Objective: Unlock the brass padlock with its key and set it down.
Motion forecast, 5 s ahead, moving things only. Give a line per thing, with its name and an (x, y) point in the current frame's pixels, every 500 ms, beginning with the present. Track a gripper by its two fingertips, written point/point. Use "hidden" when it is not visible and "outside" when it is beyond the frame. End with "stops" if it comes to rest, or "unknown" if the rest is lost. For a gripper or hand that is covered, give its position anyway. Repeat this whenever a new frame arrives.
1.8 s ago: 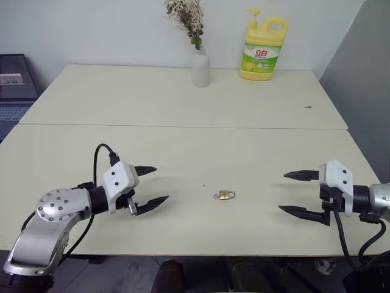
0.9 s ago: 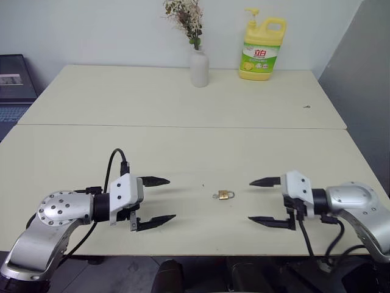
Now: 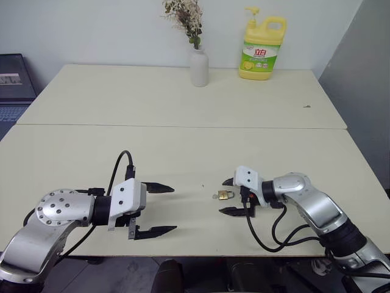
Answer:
brass padlock: (226, 195) (225, 195) (247, 169) (248, 148) (236, 142) (229, 145) (228, 146) (227, 145) (228, 143) stops
small silver key: (216, 196) (216, 195) (237, 168) (238, 147) (225, 142) (219, 145) (218, 145) (217, 144) (217, 142) stops
left gripper: (175, 190)/(177, 226) (177, 191)/(179, 227) (177, 168)/(186, 197) (189, 147)/(200, 172) (203, 137)/(213, 161) (214, 137)/(219, 152) (221, 144)/(221, 146) (220, 143)/(220, 145) (220, 141)/(220, 143) (221, 136)/(222, 142) (218, 137)/(223, 146)
right gripper: (222, 184)/(219, 211) (221, 189)/(220, 199) (243, 162)/(243, 172) (246, 141)/(245, 152) (234, 136)/(233, 146) (227, 138)/(227, 149) (225, 139)/(225, 151) (223, 138)/(223, 150) (224, 136)/(222, 148) stops

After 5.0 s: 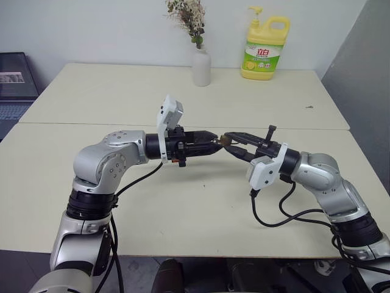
brass padlock: (229, 141) (228, 142) (229, 143) (230, 143) (227, 142) (225, 147) (225, 154) (226, 157) (227, 159) (228, 159) (223, 169)
left gripper: (218, 137)/(223, 146) (220, 137)/(225, 148) (222, 139)/(226, 147) (224, 141)/(228, 146) (220, 140)/(224, 146) (218, 144)/(222, 150) (218, 151)/(223, 157) (219, 153)/(224, 160) (220, 153)/(225, 160) (220, 153)/(225, 160) (216, 165)/(221, 170)
right gripper: (224, 134)/(224, 146) (223, 135)/(223, 147) (223, 136)/(223, 148) (229, 136)/(228, 151) (251, 144)/(247, 163) (250, 148)/(247, 163) (235, 148)/(235, 153) (231, 153)/(231, 155) (232, 159)/(232, 161) (237, 168)/(237, 170) (246, 171)/(245, 190)

